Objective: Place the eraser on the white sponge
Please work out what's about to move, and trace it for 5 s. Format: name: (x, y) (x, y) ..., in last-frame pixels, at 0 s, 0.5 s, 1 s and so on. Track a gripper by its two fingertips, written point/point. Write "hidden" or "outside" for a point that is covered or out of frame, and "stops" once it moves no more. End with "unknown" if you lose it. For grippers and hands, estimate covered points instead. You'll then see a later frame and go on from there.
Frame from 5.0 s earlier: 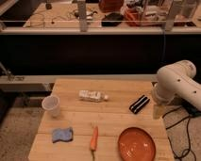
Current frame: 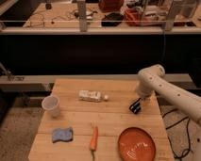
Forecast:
robot's right gripper: (142, 108)/(133, 91) (140, 109)/(131, 93) (138, 109)/(128, 94) (136, 109)/(126, 93) (135, 108)/(125, 93) (135, 108)/(125, 93) (135, 107)/(125, 93) (135, 107)/(125, 93) (134, 106)/(125, 94) (139, 107)/(128, 92) (140, 107)/(130, 93)

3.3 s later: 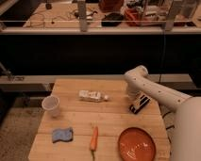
black eraser with white stripes: (139, 104) (139, 104) (140, 103) (140, 103) (140, 103) (140, 103) (140, 102) (139, 101) (138, 101) (137, 100) (135, 99)
robot's right gripper: (135, 107)/(125, 93) (134, 106)/(125, 94) (136, 107)/(126, 92) (140, 107)/(129, 93) (143, 108)/(133, 94) (140, 104)/(136, 98) (138, 100)/(137, 99) (138, 99)/(137, 98) (138, 98)/(137, 97) (134, 97)/(134, 96) (133, 96)/(132, 95)

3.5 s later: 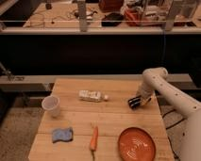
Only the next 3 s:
black eraser with white stripes: (139, 101) (138, 101) (137, 100) (135, 99) (134, 99) (132, 98) (131, 97)
robot's right gripper: (138, 99)/(137, 98) (138, 98)/(137, 97) (134, 97)/(134, 96) (133, 96)/(132, 95) (132, 96)/(131, 95) (131, 95)/(130, 94) (130, 95)/(129, 94)

